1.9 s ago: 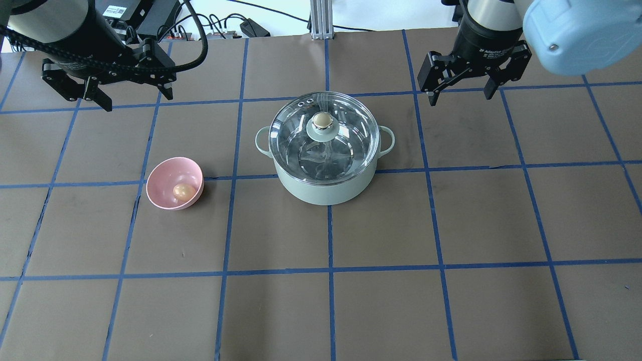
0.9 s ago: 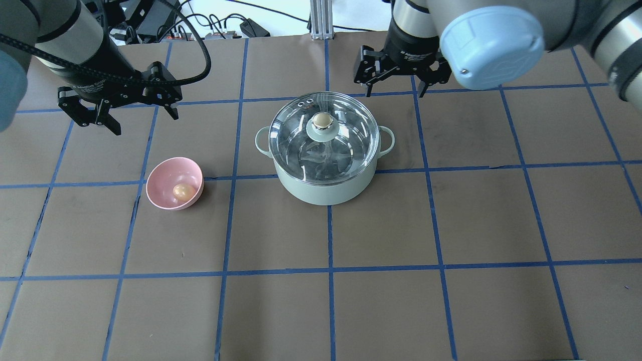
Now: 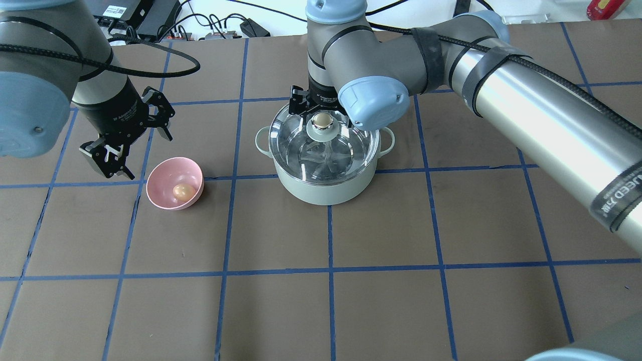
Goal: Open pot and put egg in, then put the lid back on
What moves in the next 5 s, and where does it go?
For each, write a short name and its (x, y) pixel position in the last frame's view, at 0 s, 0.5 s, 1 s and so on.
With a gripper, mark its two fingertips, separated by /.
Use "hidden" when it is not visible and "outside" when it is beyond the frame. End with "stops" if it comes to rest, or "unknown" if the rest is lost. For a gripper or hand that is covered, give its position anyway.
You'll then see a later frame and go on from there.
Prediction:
glass pot lid: (324, 137) (324, 137) (323, 136) (338, 128) (405, 104) (439, 93) (444, 93) (445, 95) (445, 97) (444, 100) (443, 103)
robot's left gripper: (133, 174)/(167, 139) (152, 158)/(179, 123) (139, 161)/(163, 128) (147, 175)/(168, 142) (150, 174)/(169, 141) (153, 172)/(172, 140) (161, 192)/(180, 162) (167, 197)/(186, 169) (170, 195)/(186, 169) (172, 194)/(188, 168) (176, 197)/(192, 171)
robot's right gripper: (308, 125)/(349, 127) (311, 126)/(343, 128) (311, 126)/(333, 127) (330, 113)/(354, 112) (400, 85)/(424, 84) (432, 77)/(457, 76) (436, 78)/(460, 76) (436, 78)/(461, 77) (436, 85)/(460, 83) stops

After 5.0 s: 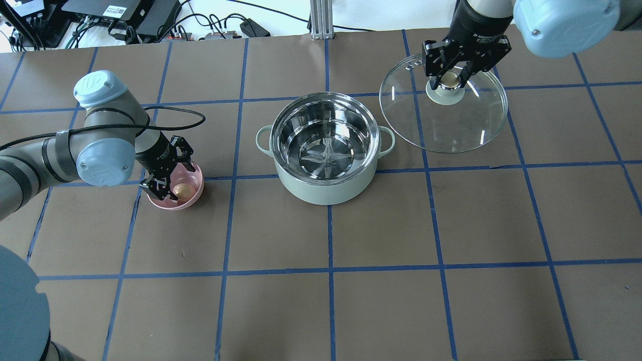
brown egg: (183, 191) (183, 191) (183, 190) (185, 188) (185, 183) (181, 169) (177, 156) (190, 138) (245, 118) (294, 119) (317, 130)
robot's left gripper: (176, 197)/(192, 171) (178, 198)/(193, 172) (179, 198)/(193, 174) (180, 196)/(193, 176) (182, 193)/(192, 179) (181, 190)/(191, 175) (167, 173)/(177, 158) (174, 152)/(185, 135) (238, 126)/(244, 108) (287, 123)/(291, 105) (314, 141)/(318, 124)

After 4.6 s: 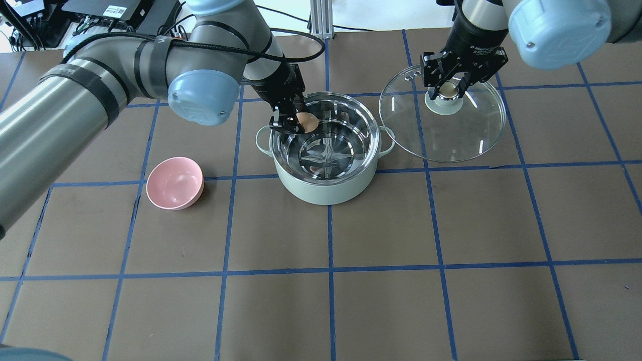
glass pot lid: (442, 112) (441, 112) (441, 112) (441, 112) (441, 112) (441, 112) (441, 112) (441, 112) (434, 111) (384, 120) (358, 127)
brown egg: (306, 121) (321, 133) (328, 146) (333, 149) (333, 150) (333, 151) (333, 151) (332, 155) (329, 165) (328, 173) (328, 175)
robot's left gripper: (296, 128)/(300, 110) (316, 143)/(320, 126) (322, 153)/(326, 137) (327, 156)/(331, 141) (327, 159)/(331, 143) (327, 160)/(331, 144) (327, 157)/(331, 141) (323, 151)/(332, 120) (302, 124)/(311, 85) (224, 111)/(240, 69) (150, 108)/(178, 67)
robot's right gripper: (433, 99)/(457, 97) (432, 99)/(456, 98) (431, 100)/(455, 98) (432, 100)/(455, 98) (432, 100)/(456, 98) (432, 100)/(456, 98) (432, 100)/(456, 98) (432, 100)/(455, 98) (429, 98)/(453, 97) (377, 104)/(401, 103) (332, 117)/(355, 116)

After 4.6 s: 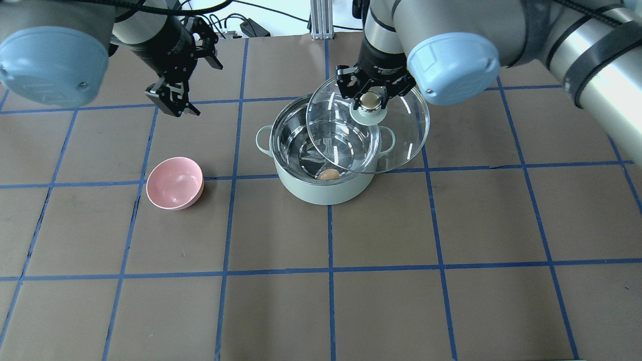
glass pot lid: (368, 123) (354, 128) (341, 133) (327, 138) (325, 140) (324, 139) stops
robot's left gripper: (204, 111)/(223, 69) (133, 106)/(164, 67) (90, 104)/(131, 69) (85, 100)/(133, 73) (96, 93)/(148, 79) (121, 90)/(171, 80) (146, 95)/(198, 90) (138, 101)/(192, 98) (139, 106)/(193, 103) stops
robot's right gripper: (360, 108)/(384, 107) (328, 118)/(351, 118) (318, 123)/(341, 123) (317, 128)/(339, 128) (315, 131)/(337, 131) (314, 132)/(336, 131) (312, 127)/(334, 126) stops

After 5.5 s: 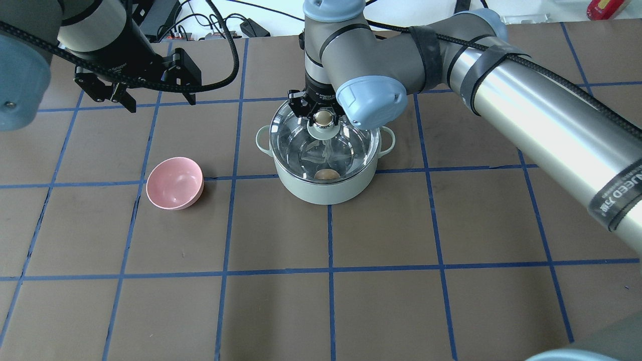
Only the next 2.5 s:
robot's right gripper: (313, 126)/(335, 125) (307, 121)/(349, 119) (333, 107)/(378, 106) (409, 76)/(459, 77) (447, 70)/(501, 70) (450, 74)/(504, 74)

